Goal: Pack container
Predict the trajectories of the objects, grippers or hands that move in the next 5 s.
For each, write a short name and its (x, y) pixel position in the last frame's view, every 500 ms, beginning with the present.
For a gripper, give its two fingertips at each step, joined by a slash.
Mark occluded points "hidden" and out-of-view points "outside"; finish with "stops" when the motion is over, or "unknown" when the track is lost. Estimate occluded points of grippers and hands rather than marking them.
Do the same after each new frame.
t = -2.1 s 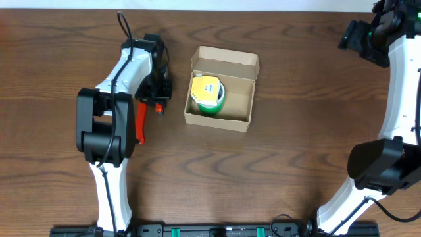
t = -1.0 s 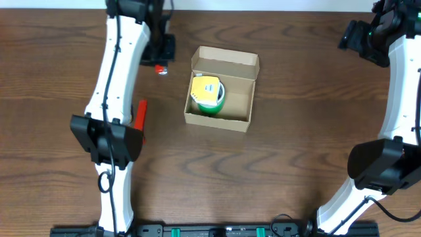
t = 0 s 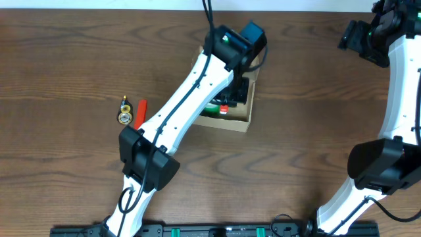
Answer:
red stapler: (226, 101) (227, 108) (232, 108) (236, 108) (236, 110) (237, 111) (241, 112) stops
robot's left gripper: (222, 103)/(226, 103) (224, 110)/(228, 111) (231, 108)/(234, 109) (233, 111)/(236, 112) (234, 110)/(237, 111) (226, 110)/(243, 116) (217, 89)/(234, 96) (189, 60)/(210, 69) (97, 104)/(128, 106) (111, 123)/(136, 124) (115, 112)/(139, 116)

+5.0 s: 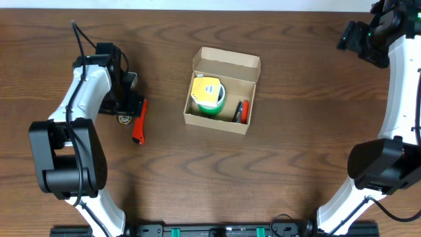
black and yellow correction tape: (125, 112) (125, 112) (125, 112) (125, 112) (125, 112) (125, 112) (124, 112) (120, 103) (140, 82) (194, 84) (231, 95)
robot's left gripper: (115, 112)/(139, 116) (110, 108)/(135, 111) (111, 108)/(135, 111) (114, 109)/(132, 111) (114, 112)/(134, 112) (118, 112)/(132, 112) (120, 114)/(130, 114) (116, 103)/(126, 102) (128, 77)/(139, 78) (189, 79)/(200, 82) (229, 85)/(240, 87)

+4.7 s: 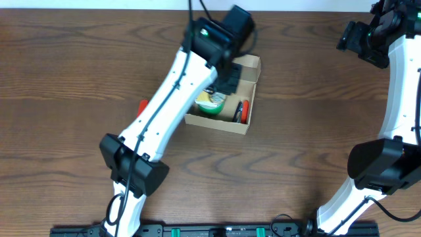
black and yellow correction tape: (220, 90) (238, 98) (237, 108) (234, 112) (226, 113) stops
robot's left gripper: (213, 83)/(224, 86) (233, 92)/(243, 94) (232, 104)/(241, 107) (229, 109)/(239, 113) (231, 97)/(240, 100) (217, 60)/(221, 62) (120, 77)/(135, 80) (122, 125)/(144, 130) (129, 127)/(153, 132) (133, 127)/(152, 131) (139, 128)/(140, 128)

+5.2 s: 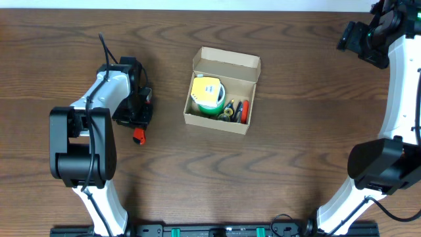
red utility knife: (142, 122) (140, 97) (173, 94) (206, 91) (209, 94) (211, 103) (214, 111) (218, 114) (218, 114) (216, 112) (213, 111)
yellow sticky note pad: (206, 91) (206, 91) (206, 91) (206, 91) hidden hidden hidden hidden hidden hidden (210, 82)
robot's left gripper: (139, 128)/(141, 128) (135, 104)/(138, 104) (152, 86)/(155, 86) (198, 91)/(201, 93) (201, 90)/(203, 93) (206, 100)/(206, 103) (207, 105)/(206, 108) (214, 104)/(214, 107) (214, 107)/(213, 114) (217, 98)/(216, 115) (224, 79)/(224, 80)

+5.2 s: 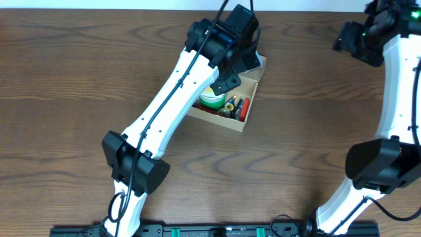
red stapler: (241, 109) (241, 109) (241, 109) (241, 107) (241, 103) (239, 101) (239, 101) (239, 101) (239, 100) (238, 99) (236, 97)
cardboard box with hinged lid: (224, 87) (224, 87) (224, 87) (222, 86) (219, 85) (217, 84) (217, 84) (217, 84) (217, 84) (215, 83) (212, 83)
green tape roll: (212, 93) (212, 93) (212, 93) (211, 94) (209, 94) (207, 95) (207, 95) (206, 95) (206, 95) stops
yellow sticky note pad: (210, 82) (210, 82) (210, 82) (208, 83) (205, 84) (203, 85) (203, 85) (203, 85) (202, 85) (201, 86) (199, 87)
robot's left gripper: (219, 78)/(220, 79) (184, 64)/(184, 65) (120, 53)/(121, 53) (121, 51)/(122, 51) (124, 65)/(125, 65) (139, 62)/(140, 62) (160, 73)/(161, 73) (169, 77)/(170, 77) (179, 74)/(180, 74) (179, 74)/(179, 74) (174, 76)/(175, 76)
robot's right gripper: (335, 45)/(359, 55) (298, 61)/(298, 61) (282, 80)/(282, 80) (264, 75)/(264, 75) (253, 58)/(253, 58) (255, 70)/(255, 70) (258, 74)/(258, 74) (251, 76)/(251, 76) (247, 74)/(247, 74) (241, 64)/(241, 64) (239, 64)/(239, 64)

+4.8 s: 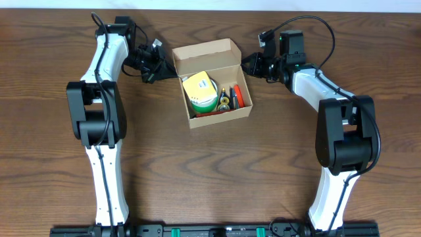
cardboard box with hinged lid: (212, 83) (212, 83) (212, 82) (212, 76) (213, 74) (213, 80) (210, 89) (211, 95) stops
robot's left gripper: (177, 75)/(178, 75) (175, 76)/(175, 76) (182, 72)/(182, 71) (184, 56)/(184, 56) (185, 41)/(185, 41) (189, 53)/(190, 53) (186, 57)/(186, 57) (191, 55)/(191, 55) (198, 60)/(199, 60) (154, 59)/(155, 59) (149, 91)/(151, 91)
robot's right gripper: (239, 64)/(239, 64) (239, 65)/(239, 65) (241, 66)/(241, 66) (241, 58)/(241, 58) (243, 50)/(243, 50) (243, 41)/(243, 41) (237, 49)/(237, 49) (243, 47)/(243, 47) (250, 59)/(250, 59) (268, 59)/(268, 59) (266, 72)/(266, 72)

